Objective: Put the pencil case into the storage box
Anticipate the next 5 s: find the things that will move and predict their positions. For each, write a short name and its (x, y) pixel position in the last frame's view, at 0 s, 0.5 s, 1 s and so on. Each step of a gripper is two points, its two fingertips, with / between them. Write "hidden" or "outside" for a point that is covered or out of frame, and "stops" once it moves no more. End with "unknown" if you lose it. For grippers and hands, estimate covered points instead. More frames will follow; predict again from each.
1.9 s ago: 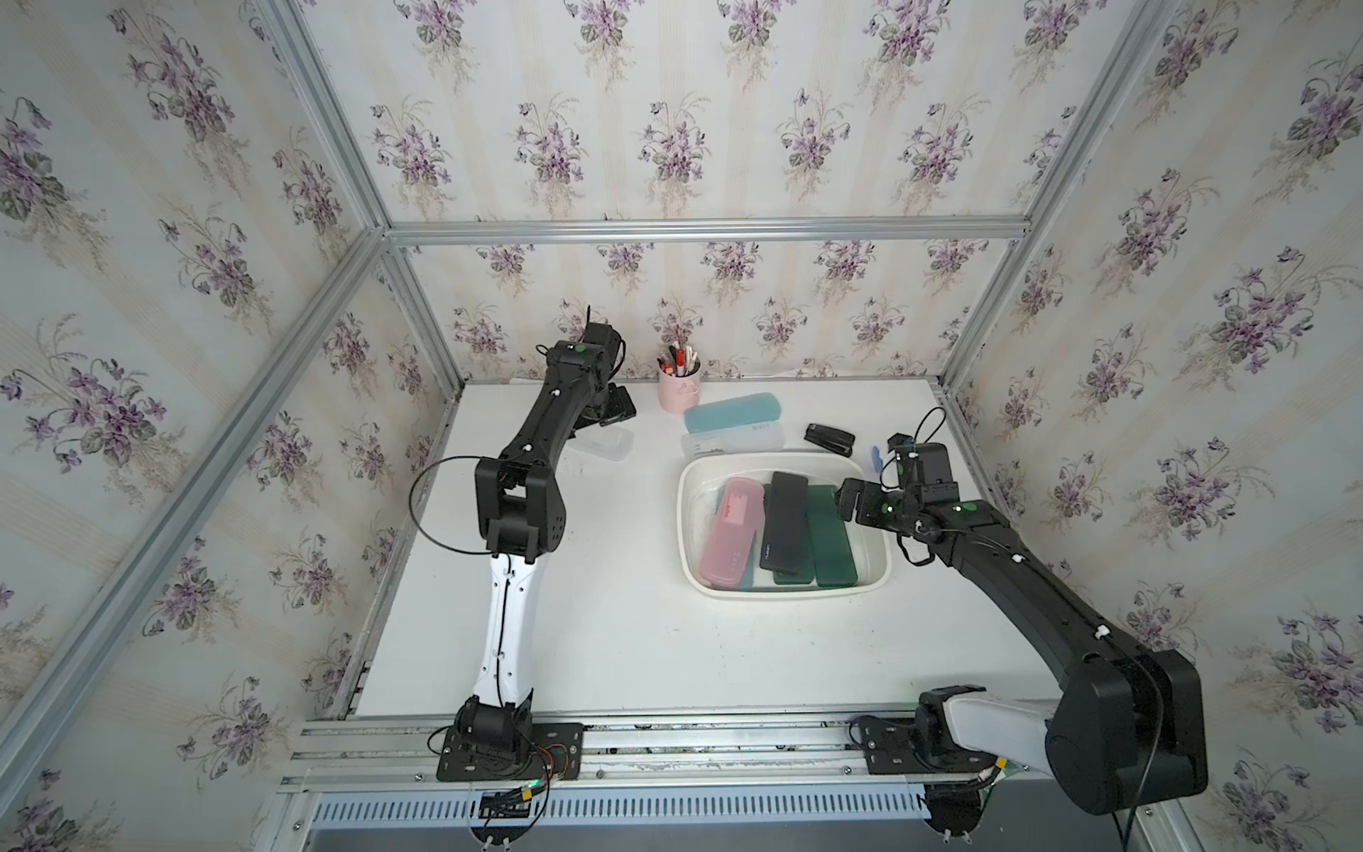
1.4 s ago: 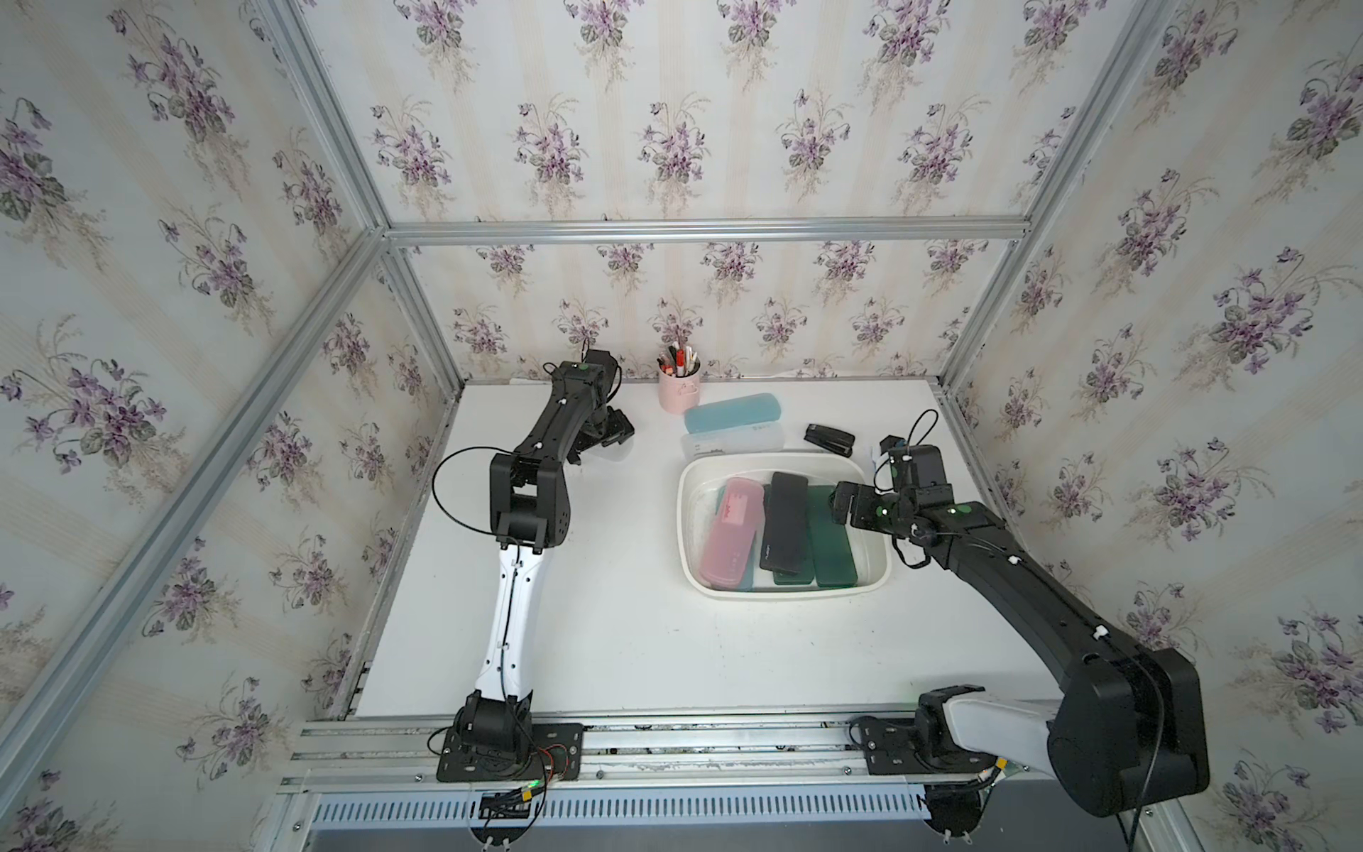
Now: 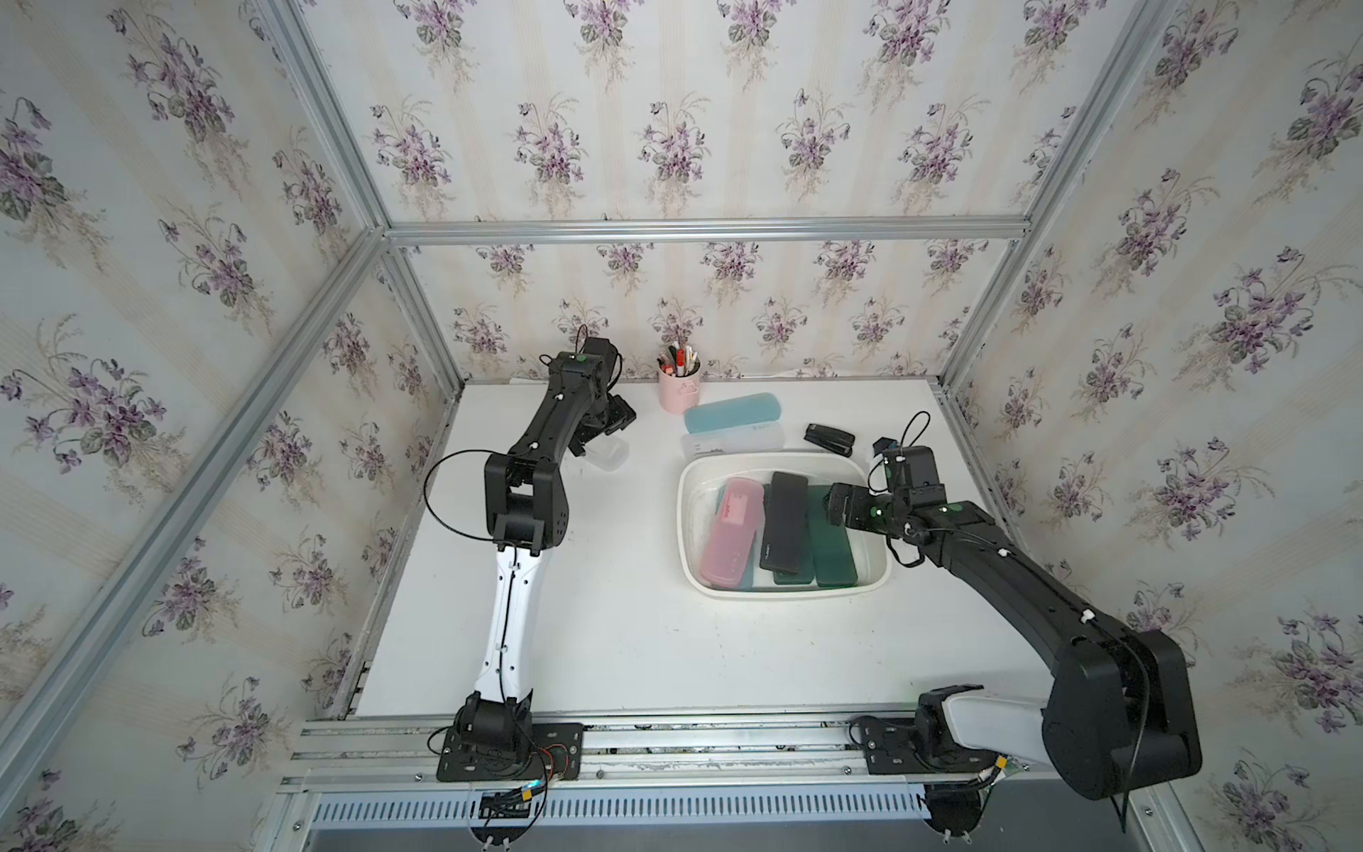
white storage box: (784, 524) (784, 524) (784, 524) (784, 524) (784, 524) (784, 524) (784, 524) (784, 524) (784, 524) (773, 524) (718, 524)
translucent white pencil case: (596, 441) (592, 444) (586, 445) (585, 442) (587, 441) (588, 441) (584, 445) (581, 455) (590, 462) (607, 473) (618, 496)
pink pencil case: (733, 532) (733, 532) (733, 532) (733, 532) (733, 532) (733, 532) (733, 532) (733, 532) (733, 532) (726, 532) (671, 532)
black pencil case: (786, 522) (786, 522) (786, 522) (786, 522) (786, 522) (786, 522) (786, 522) (786, 522) (786, 522) (779, 522) (724, 522)
robot's left gripper: (585, 451)/(622, 427) (590, 467)/(626, 442) (571, 498)/(611, 479) (562, 447)/(607, 434) (567, 448)/(608, 434) (569, 450)/(606, 436) (570, 450)/(601, 440) (565, 472)/(599, 463) (573, 473)/(611, 466) (592, 479)/(632, 475) (602, 493)/(644, 493)
robot's right gripper: (824, 502)/(873, 511) (824, 500)/(872, 510) (827, 495)/(876, 505) (826, 495)/(875, 504) (830, 498)/(880, 508) (832, 497)/(883, 508) (833, 498)/(884, 509) (844, 499)/(896, 513) (851, 489)/(899, 503) (827, 498)/(860, 504) (771, 505)/(805, 507)

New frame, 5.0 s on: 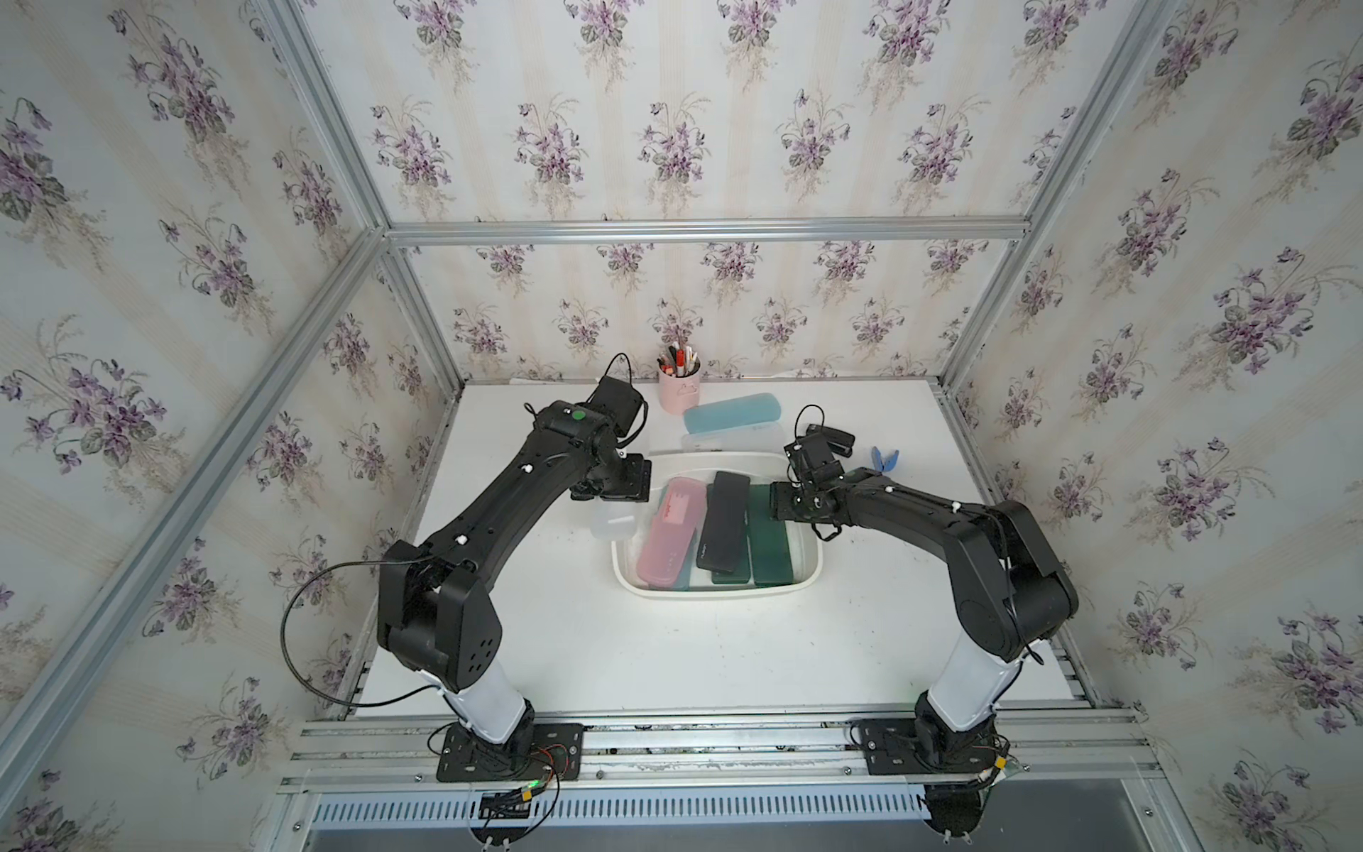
white storage box: (718, 524) (713, 524) (713, 524) (713, 524) (713, 524) (682, 525) (624, 526) stops
translucent white pencil case: (618, 496) (650, 528) (664, 532) (668, 532) (669, 532) (641, 532) (584, 535) stops
pink pencil case: (671, 532) (669, 532) (667, 532) (667, 532) (667, 532) (639, 533) (581, 535) stops
black pencil case: (724, 522) (722, 522) (722, 522) (722, 522) (722, 522) (696, 523) (641, 526) stops
robot's left gripper: (602, 493)/(644, 493) (631, 527)/(670, 539) (652, 534)/(689, 548) (648, 532)/(696, 545) (627, 512)/(681, 522) (571, 514)/(627, 519) (548, 522)/(606, 526) (538, 523)/(596, 525) (530, 531)/(588, 534) stops
robot's right gripper: (771, 505)/(804, 507) (784, 495)/(821, 499) (789, 505)/(827, 509) (790, 504)/(828, 508) (788, 506)/(820, 509) (746, 518)/(775, 518) (691, 520)/(720, 519) (711, 498)/(755, 496) (750, 413)/(790, 414) (736, 408)/(773, 403) (735, 398)/(772, 393)

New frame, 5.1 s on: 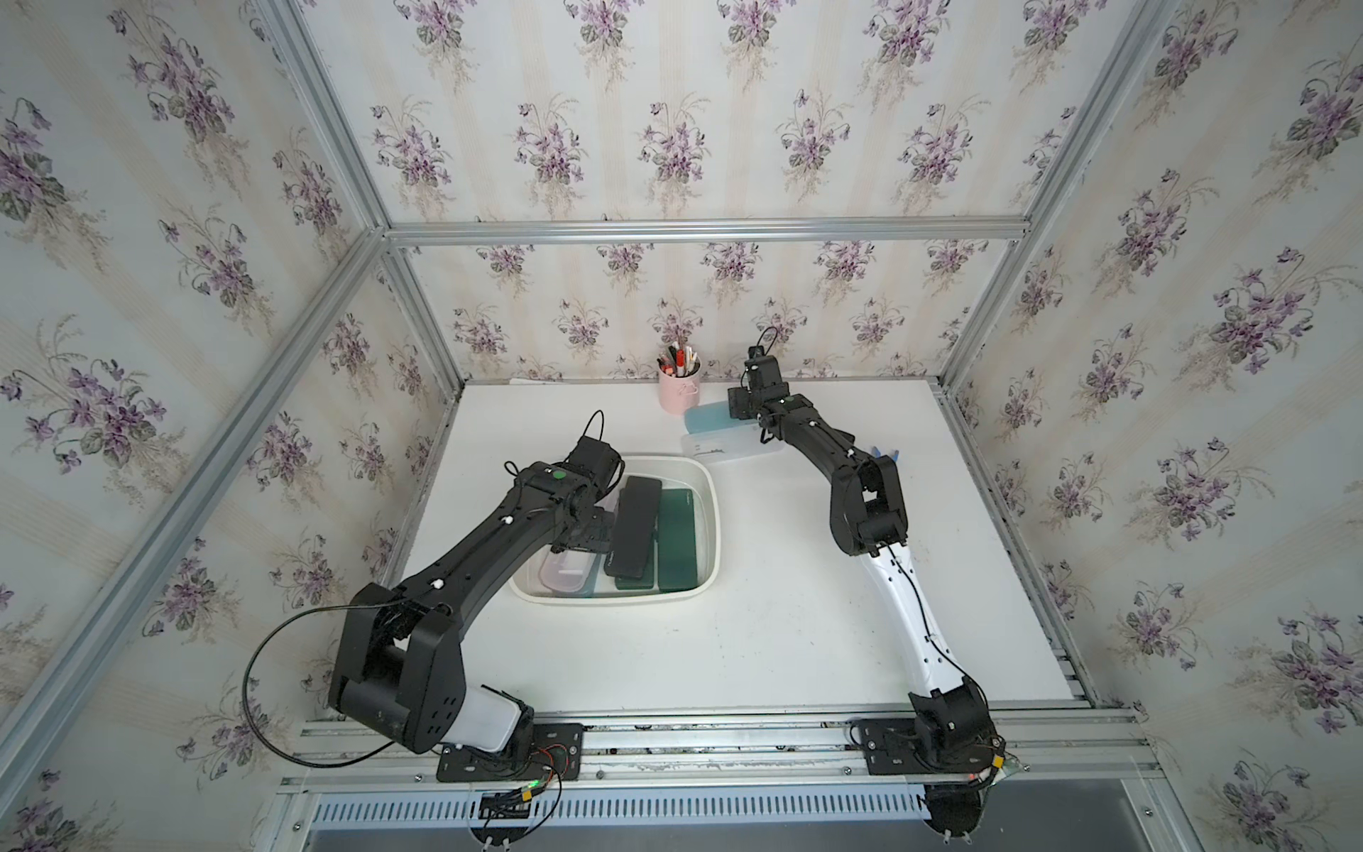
translucent white pencil case: (733, 441) (733, 443) (741, 471) (743, 492) (745, 494) (749, 495) (762, 503) (793, 529) (793, 524) (787, 515) (762, 506)
robot's right gripper: (735, 397)/(771, 393) (735, 413)/(771, 408) (750, 452)/(788, 448) (767, 470)/(807, 461) (734, 500)/(764, 478) (733, 512)/(760, 489) (750, 519)/(779, 504) (778, 545)/(815, 542) (771, 530)/(811, 528) (781, 531)/(817, 531) (737, 513)/(775, 514)

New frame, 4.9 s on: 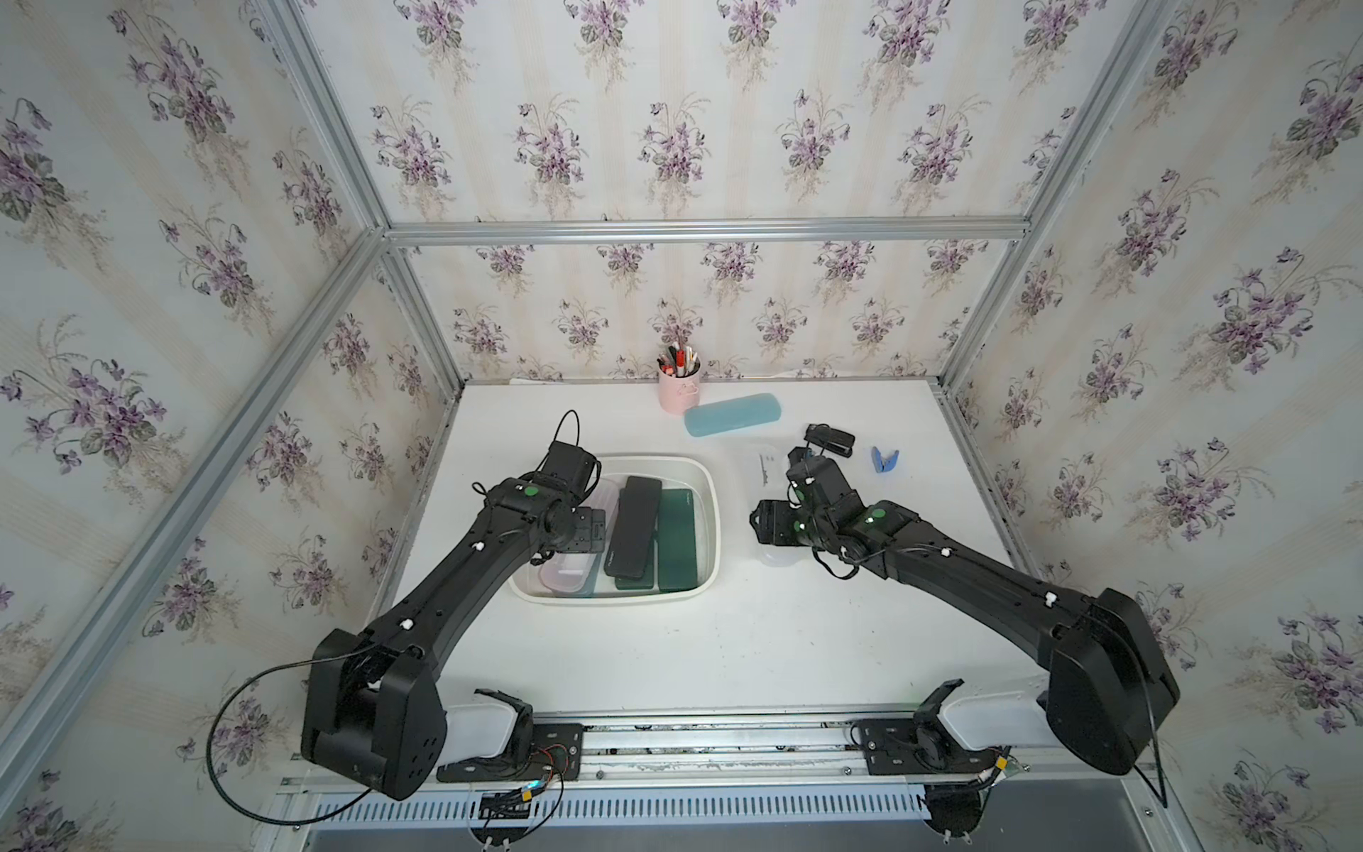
translucent white pencil case: (779, 507) (694, 501) (690, 522) (685, 528) stops
robot's right gripper: (753, 518)/(791, 519) (673, 508)/(711, 510) (668, 526)/(706, 531) (649, 530)/(700, 536) (705, 467)/(757, 475) (754, 401)/(797, 401) (755, 404)/(793, 405) (730, 417)/(766, 417) (734, 445)/(773, 446) (730, 387)/(767, 388) (715, 399)/(747, 402)

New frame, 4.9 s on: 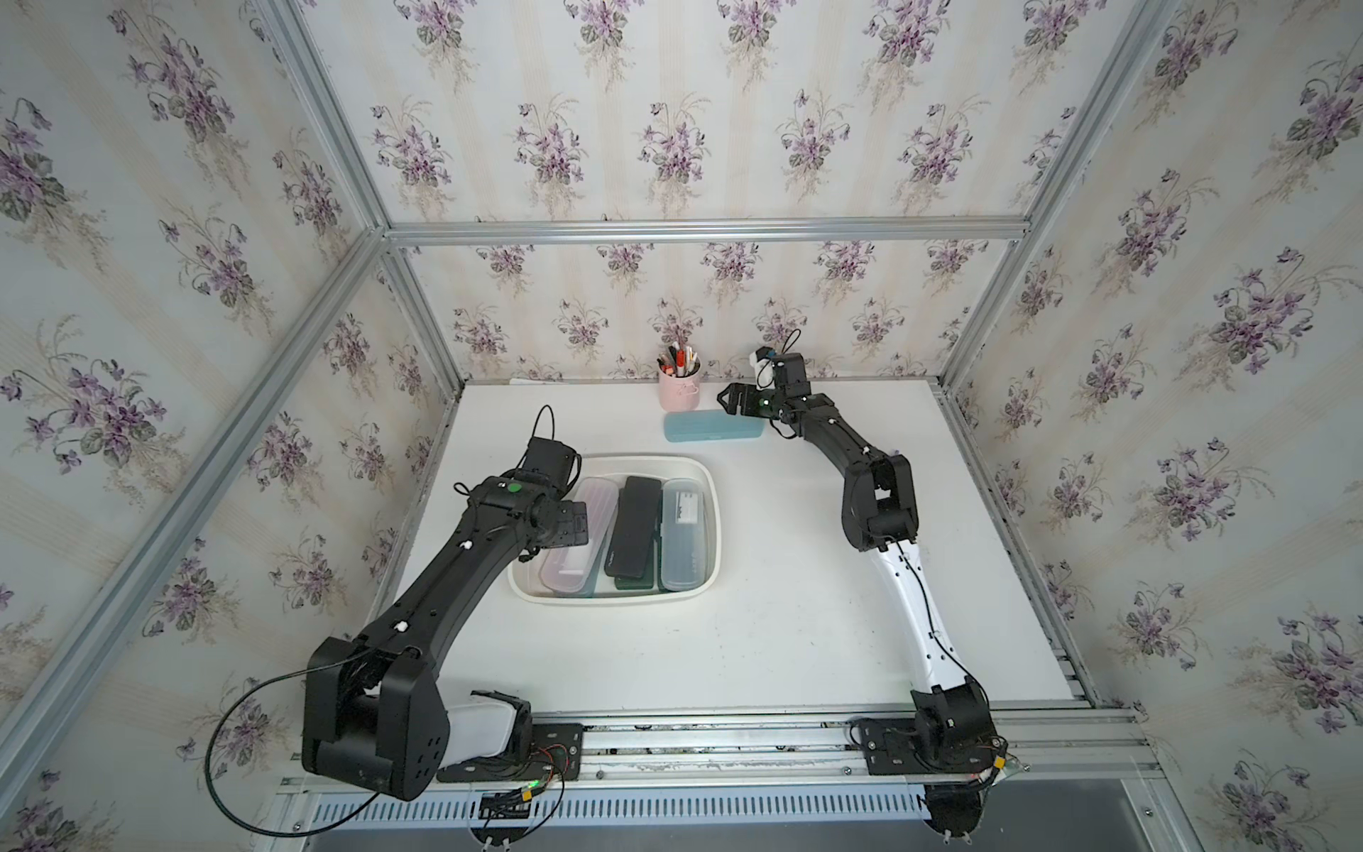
light blue pencil case: (713, 424) (704, 436) (701, 443) (701, 443) (703, 443) (701, 439) (718, 452) (762, 511) stops
robot's left gripper: (515, 535)/(572, 529) (515, 535)/(572, 529) (516, 535)/(573, 529) (518, 537)/(575, 531) (518, 538)/(575, 532) (519, 538)/(576, 533) (519, 537)/(576, 532) (517, 536)/(574, 531) (493, 528)/(550, 522) (484, 544)/(539, 542) (510, 553)/(565, 550)
robot's right gripper: (717, 397)/(749, 401) (717, 435)/(749, 434) (725, 465)/(764, 455) (711, 448)/(741, 421) (705, 448)/(733, 422) (716, 465)/(741, 443) (733, 483)/(757, 465) (769, 549)/(809, 534) (772, 535)/(819, 528) stops

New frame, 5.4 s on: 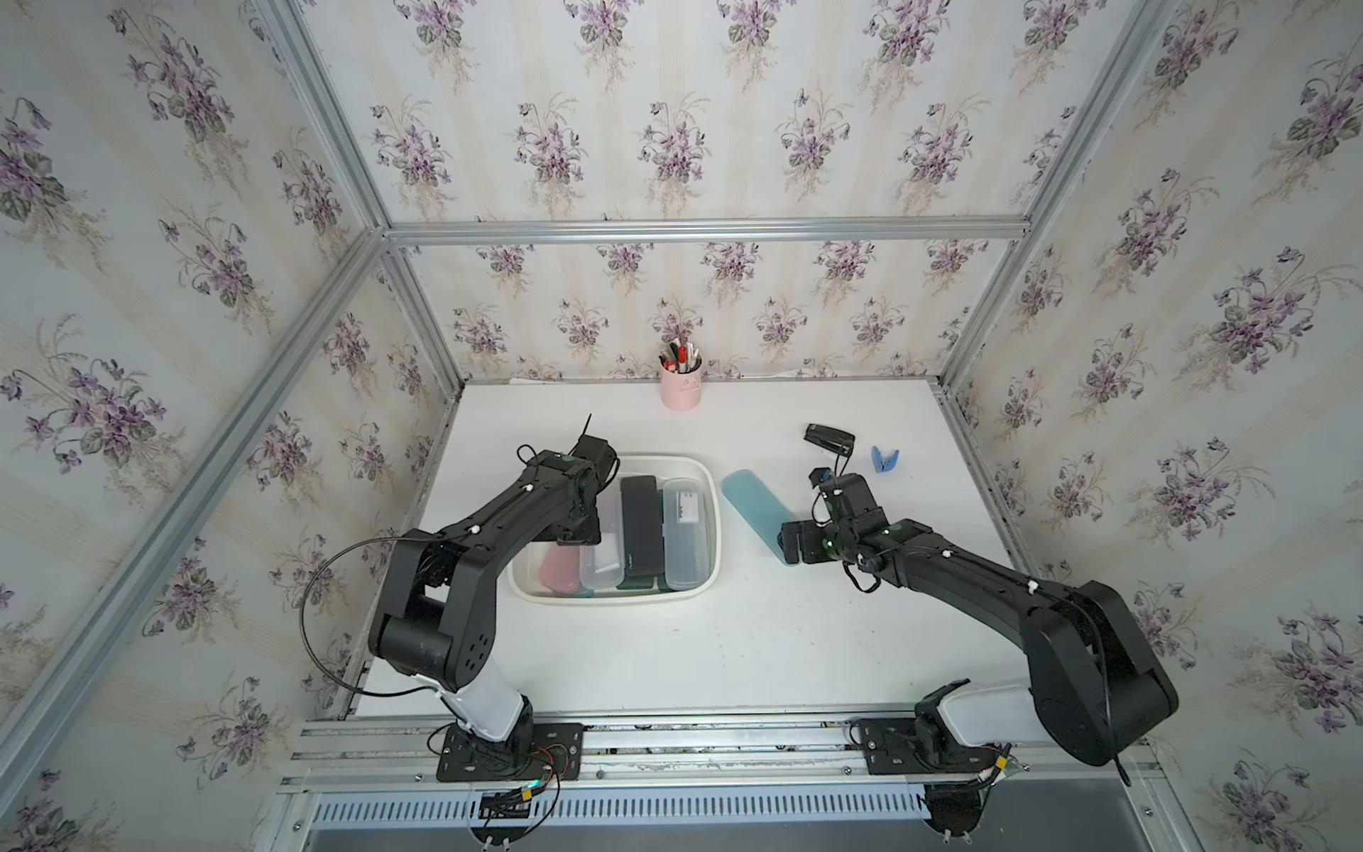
white storage box: (616, 526) (631, 526) (643, 526) stops
translucent white pencil case: (601, 532) (616, 531) (628, 530) stops
translucent white pencil case: (684, 532) (699, 531) (711, 530) stops
light blue pencil case: (765, 518) (767, 518) (770, 518) (772, 518) (774, 515) (785, 519) (785, 508) (736, 493) (681, 515) (677, 526) (677, 526)
pink pencil case: (573, 535) (588, 536) (601, 537) stops
black pencil case: (641, 526) (656, 525) (669, 524) stops
robot's left gripper: (522, 539)/(575, 537) (533, 520)/(584, 522) (545, 518)/(597, 518) (496, 513)/(553, 507) (491, 538)/(548, 531) (495, 541)/(551, 532) (498, 540)/(554, 530) (501, 543)/(556, 532) (500, 544)/(555, 531) (503, 543)/(557, 530) (485, 542)/(540, 523)
robot's right gripper: (780, 540)/(827, 534) (780, 541)/(828, 537) (778, 536)/(826, 531) (764, 524)/(808, 508) (752, 524)/(790, 505) (760, 526)/(792, 512) (773, 503)/(811, 499) (701, 496)/(740, 491) (654, 517)/(693, 514) (647, 523)/(697, 520) (697, 519)/(750, 511)

